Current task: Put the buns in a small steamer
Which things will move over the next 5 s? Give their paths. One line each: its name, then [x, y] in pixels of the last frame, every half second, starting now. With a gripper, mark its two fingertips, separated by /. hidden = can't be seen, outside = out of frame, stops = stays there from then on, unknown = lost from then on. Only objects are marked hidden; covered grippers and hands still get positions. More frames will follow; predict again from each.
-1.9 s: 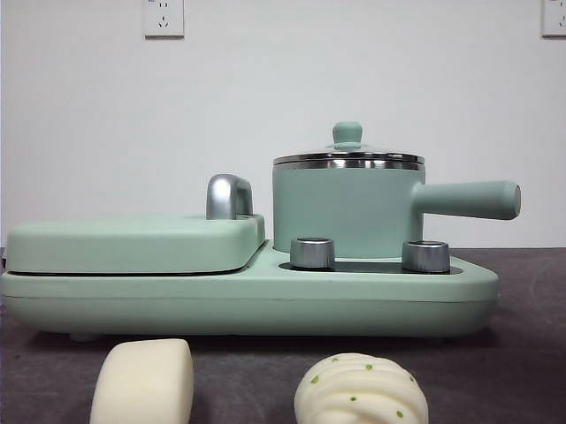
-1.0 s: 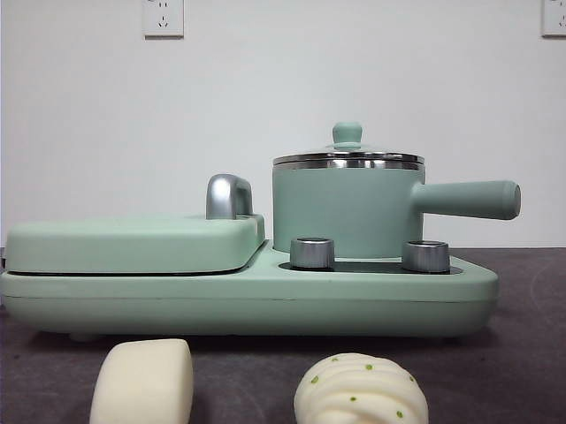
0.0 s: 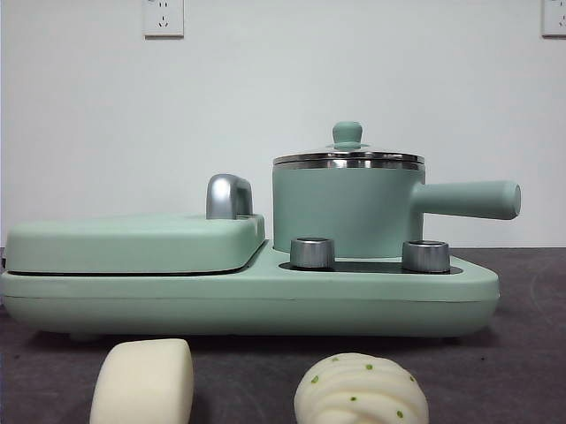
glass lid with green knob: [348, 149] [348, 149] [348, 149] [348, 149] [348, 149] [348, 149] [348, 149] [348, 149] [349, 148] [340, 108] [253, 60]
left gripper: outside [119, 11]/[115, 19] [138, 11]/[122, 24] [200, 23]/[174, 40] [294, 58]/[264, 73] [353, 93]/[320, 107] [368, 128]/[334, 137] [364, 137]/[345, 143] [363, 137]/[350, 141] [356, 90]/[341, 93] [269, 31]/[252, 40]

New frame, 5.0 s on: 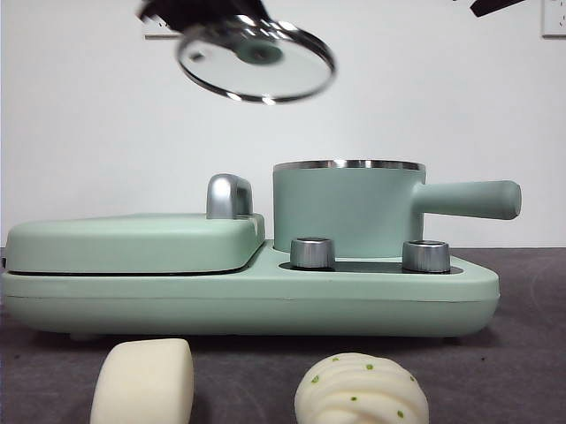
glass lid with green knob: [256, 60] [176, 56] [134, 43] [112, 45] [103, 46] [97, 48] stops
plain white bun: [142, 389] [142, 389] [142, 389] [142, 389] [142, 389] [142, 389] [185, 373] [233, 197] [332, 56] [350, 61] [334, 144]
left gripper: [272, 31]/[255, 40] [197, 26]/[179, 38] [158, 12]/[140, 24] [134, 16]/[117, 30] [126, 17]/[109, 31] [121, 18]/[105, 33] stops
right gripper: [452, 0]/[473, 13] [370, 12]/[392, 40] [255, 145]/[280, 156] [146, 302]/[192, 278] [122, 389]/[171, 362] [121, 422]/[157, 399] [168, 383]/[203, 357] [212, 191]/[271, 166] [312, 43]/[364, 38] [331, 49]/[376, 48] [317, 136]/[356, 132]

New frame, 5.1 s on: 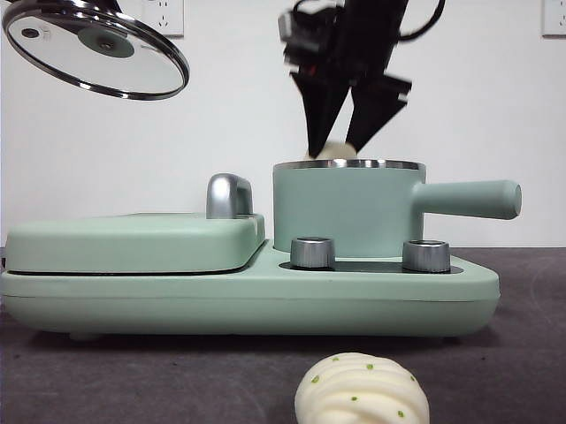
swirled bun with green flecks: [361, 399] [361, 399] [361, 399] [361, 399] [361, 399] [361, 399] [361, 399] [370, 398] [424, 203] [429, 60] [370, 89]
right gripper: [313, 155]/[351, 151] [312, 187]/[351, 185] [300, 172]/[348, 178] [304, 109]/[357, 126] [322, 193]/[363, 194] [334, 336]/[373, 302] [344, 405]/[379, 363] [369, 422]/[392, 390] [419, 212]/[464, 189] [415, 57]/[469, 48] [356, 91]/[398, 84]

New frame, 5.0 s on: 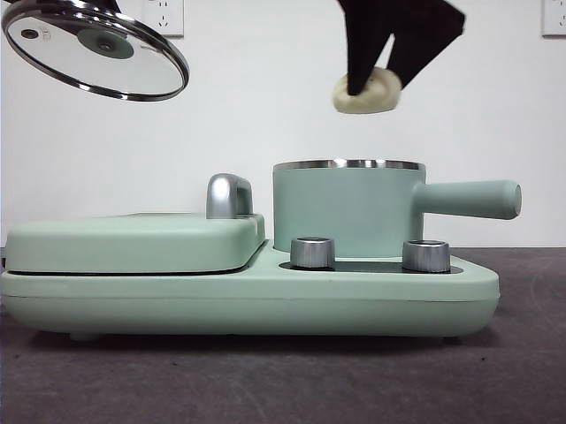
glass lid with green knob: [96, 49] [96, 49] [96, 49] [96, 49] [96, 50] [103, 54] [156, 64] [263, 89] [315, 110] [340, 132] [344, 142]
swirled bun with green flecks: [367, 91] [353, 155] hidden hidden hidden hidden hidden hidden hidden hidden hidden
left gripper: [121, 19]/[104, 34] [121, 19]/[104, 34] [121, 19]/[104, 34] [121, 19]/[104, 34] [122, 21]/[105, 35] [129, 24]/[111, 38] [179, 33]/[162, 46] [278, 59]/[262, 71] [329, 86]/[315, 95] [354, 115]/[340, 122] [357, 129]/[344, 134]
right gripper: [354, 94]/[394, 87] [341, 160]/[375, 154] [348, 193]/[381, 189] [348, 139]/[394, 144] [395, 44]/[439, 62] [466, 15]/[514, 42] outside outside outside outside outside

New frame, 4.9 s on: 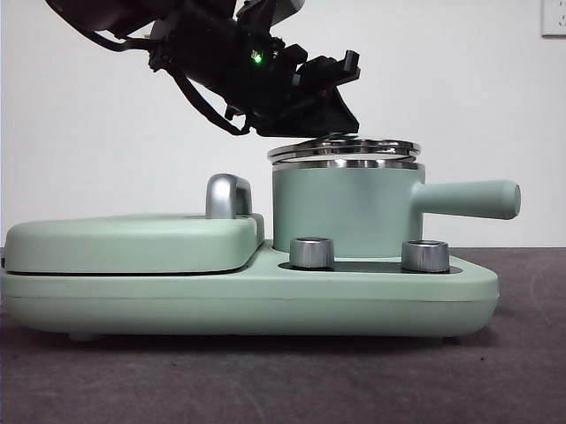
left gripper: [357, 129]/[344, 134] [358, 129]/[345, 134] [363, 132]/[349, 136] [364, 136]/[350, 140] [342, 103]/[317, 115] [248, 59]/[204, 88] [122, 62]/[73, 94] [62, 42]/[35, 61] [49, 31]/[40, 42] [38, 26]/[33, 35] outside
right gripper: outside outside outside outside outside [513, 18]/[561, 52] [454, 32]/[502, 68] [426, 47]/[456, 71] [433, 53]/[445, 65] stops

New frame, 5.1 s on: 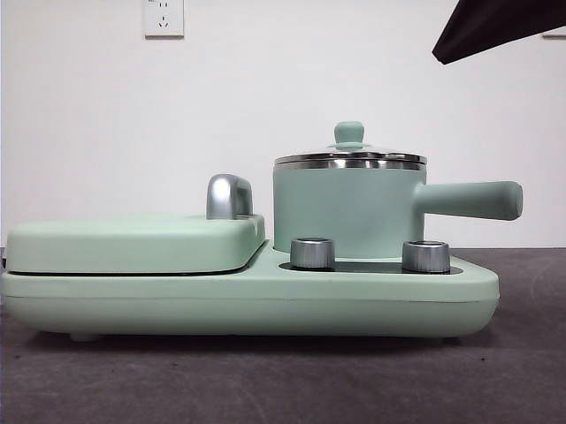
right gripper: [435, 55]/[442, 63] [435, 55]/[442, 63] [437, 54]/[444, 62] [492, 34]/[498, 41] outside outside outside outside outside outside outside

